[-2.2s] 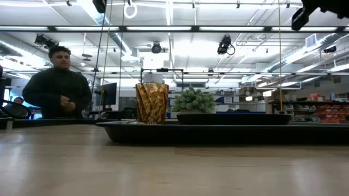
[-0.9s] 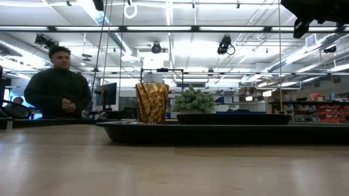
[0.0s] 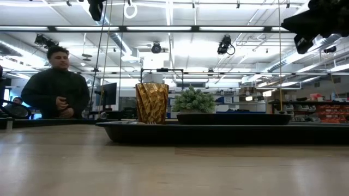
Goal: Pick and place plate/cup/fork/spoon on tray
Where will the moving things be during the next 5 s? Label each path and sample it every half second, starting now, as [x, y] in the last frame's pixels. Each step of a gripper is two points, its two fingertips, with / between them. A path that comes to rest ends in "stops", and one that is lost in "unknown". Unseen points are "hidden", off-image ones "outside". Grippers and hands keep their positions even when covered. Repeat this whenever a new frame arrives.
robot's left gripper: outside outside [91, 6]/[90, 5] [93, 44]/[93, 43] [93, 45]/[93, 45] [93, 46]/[93, 45] [86, 48]/[85, 48] [88, 53]/[87, 53] [88, 37]/[87, 36] [95, 33]/[94, 33] [84, 37]/[83, 36]
robot's right gripper: [282, 22]/[281, 25] [283, 23]/[281, 26] [295, 14]/[292, 19] [277, 25]/[276, 28] [281, 5]/[279, 9] outside [280, 11]/[278, 15] [278, 32]/[275, 35] [273, 53]/[271, 55] [272, 53]/[271, 55] [272, 55]/[270, 57]

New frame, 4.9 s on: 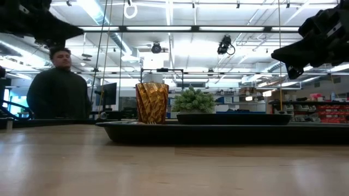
robot's left gripper: [84, 32]/[83, 31] [92, 39]/[91, 38] [91, 45]/[91, 45] stops

